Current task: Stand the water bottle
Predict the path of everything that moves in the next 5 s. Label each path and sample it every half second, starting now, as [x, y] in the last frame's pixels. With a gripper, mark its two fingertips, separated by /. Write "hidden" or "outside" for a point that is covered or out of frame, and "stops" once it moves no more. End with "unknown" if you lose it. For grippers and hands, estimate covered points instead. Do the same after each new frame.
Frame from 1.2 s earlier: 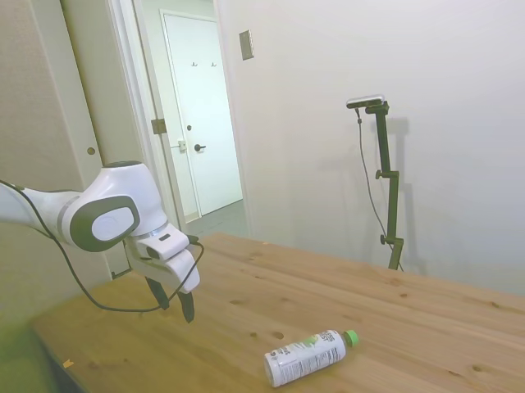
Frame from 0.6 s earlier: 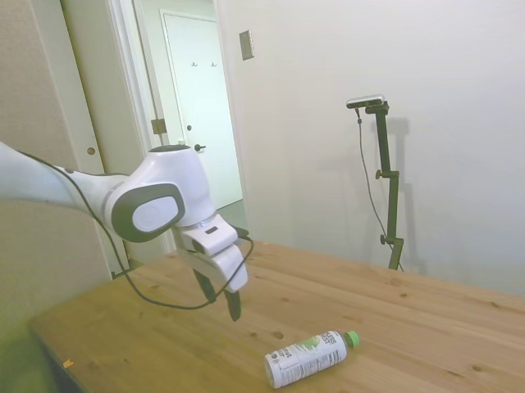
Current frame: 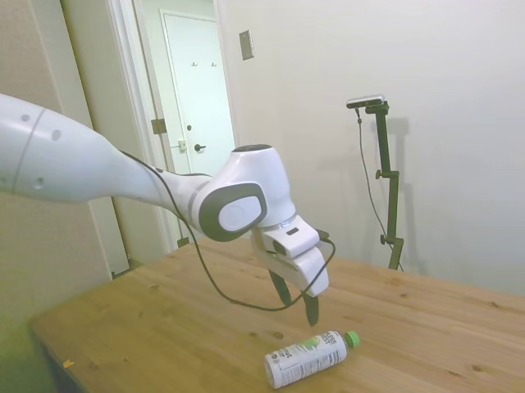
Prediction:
white water bottle with green cap: [309, 357] [309, 357] [309, 357] [306, 357] [301, 356] [279, 330] [252, 288] [280, 274] [308, 263] [311, 267] [313, 270]
gripper: [322, 321]/[299, 303] [347, 337]/[325, 319] [352, 352]/[330, 334] [353, 353]/[333, 337] [347, 352]/[335, 340] [326, 315]/[321, 310] [289, 265]/[285, 260] [315, 238]/[314, 234] [322, 236]/[323, 232] [324, 238]/[325, 234] [325, 243]/[326, 239]

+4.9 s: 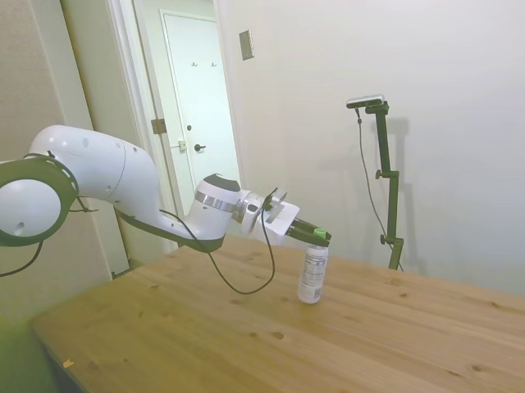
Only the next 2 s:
gripper: [325, 242]/[326, 238] [325, 244]/[326, 240] [326, 246]/[330, 236] [311, 245]/[311, 233] [266, 256]/[259, 243]

